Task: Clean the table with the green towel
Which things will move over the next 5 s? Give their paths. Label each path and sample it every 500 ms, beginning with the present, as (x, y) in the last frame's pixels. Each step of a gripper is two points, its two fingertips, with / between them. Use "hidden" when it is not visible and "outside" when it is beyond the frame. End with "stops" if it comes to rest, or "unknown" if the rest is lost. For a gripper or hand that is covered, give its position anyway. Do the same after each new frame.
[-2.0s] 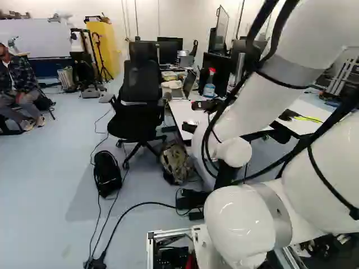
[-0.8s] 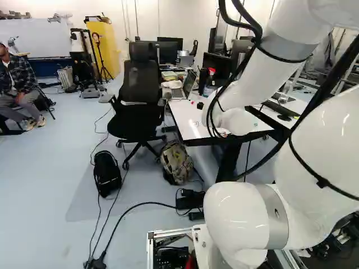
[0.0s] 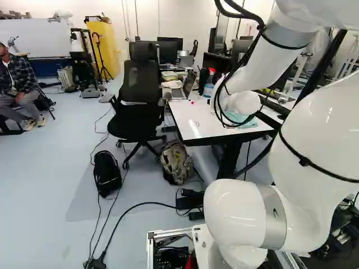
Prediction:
robot's right gripper: (211, 102)/(234, 105) (216, 104)/(239, 107) (220, 105)/(243, 109) (223, 106)/(246, 110) (226, 104)/(248, 109) (229, 102)/(251, 107) (229, 103)/(250, 108) (228, 108)/(249, 113) (227, 112)/(247, 117) (229, 113)/(245, 117) (235, 116)/(237, 116)

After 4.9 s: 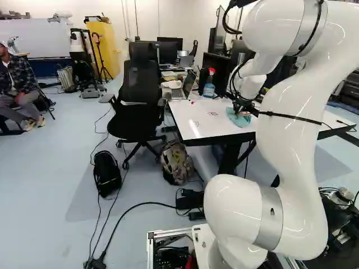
green towel: (239, 117) (238, 117) (234, 116) (229, 114) (226, 113) (223, 113) (222, 115) (222, 115) (223, 115) (220, 116) (215, 115)
robot's right gripper: (234, 116)/(238, 116) (236, 113)/(238, 113) (234, 108)/(236, 108) (227, 108)/(229, 108) (221, 105)/(223, 106) (221, 106)/(223, 106) (220, 111)/(222, 111) (220, 111)/(222, 112) (219, 113)/(221, 113) (216, 113)/(218, 114) (209, 113)/(211, 114)

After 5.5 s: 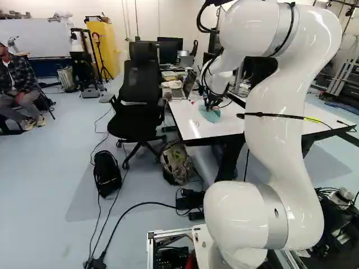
green towel: (210, 114) (214, 112) (221, 112) (226, 114) (224, 115) (218, 115) (215, 116) (218, 118) (219, 117) (219, 119) (219, 122)
robot's right gripper: (207, 111)/(208, 111) (212, 109)/(214, 110) (219, 109)/(221, 110) (224, 112)/(226, 112) (221, 113)/(223, 114) (213, 112)/(215, 112) (209, 113)/(211, 113) (215, 114)/(217, 114) (217, 111)/(219, 111) (217, 113)/(219, 113) (217, 116)/(219, 116)

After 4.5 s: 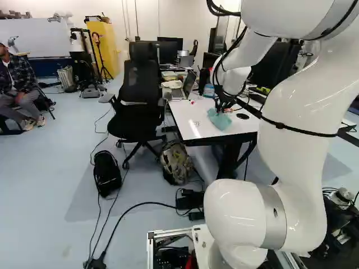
green towel: (219, 119) (219, 122) (218, 123) (217, 124) (214, 123) (210, 122) (209, 122) (208, 122) (206, 122) stops
robot's right gripper: (217, 113)/(219, 113) (217, 116)/(219, 116) (217, 117)/(219, 117) (216, 117)/(218, 117) (211, 117)/(214, 117) (206, 115)/(208, 115) (202, 114)/(204, 114) (202, 117)/(204, 117) (202, 117)/(204, 117) (202, 120)/(204, 120) (200, 121)/(202, 121)

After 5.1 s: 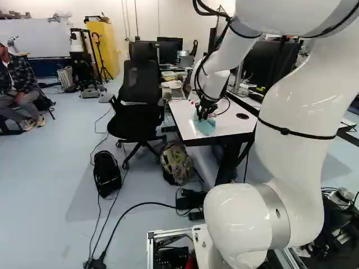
green towel: (204, 124) (198, 126) (191, 124) (190, 120) (196, 119) (203, 120) (206, 124) (202, 126) (196, 124) (194, 121) (199, 119)
robot's right gripper: (199, 121)/(201, 121) (192, 123)/(194, 123) (185, 121)/(187, 121) (186, 117)/(188, 117) (193, 117)/(195, 117) (201, 117)/(203, 118) (204, 121)/(206, 122) (199, 123)/(201, 123) (191, 121)/(193, 121) (190, 117)/(192, 117) (197, 116)/(199, 116)

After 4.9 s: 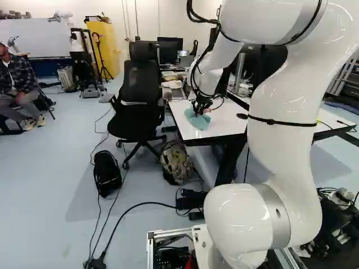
green towel: (197, 119) (206, 120) (214, 121) (214, 121) (215, 119) (218, 116) (224, 114) (230, 112) (236, 111) (238, 113) (238, 114)
robot's right gripper: (195, 116)/(197, 116) (204, 115)/(206, 115) (212, 116)/(214, 116) (212, 116)/(214, 116) (212, 114)/(214, 114) (216, 110)/(218, 110) (222, 108)/(224, 108) (228, 106)/(230, 107) (234, 105)/(236, 106) (236, 104)/(241, 106) (230, 102)/(248, 106)

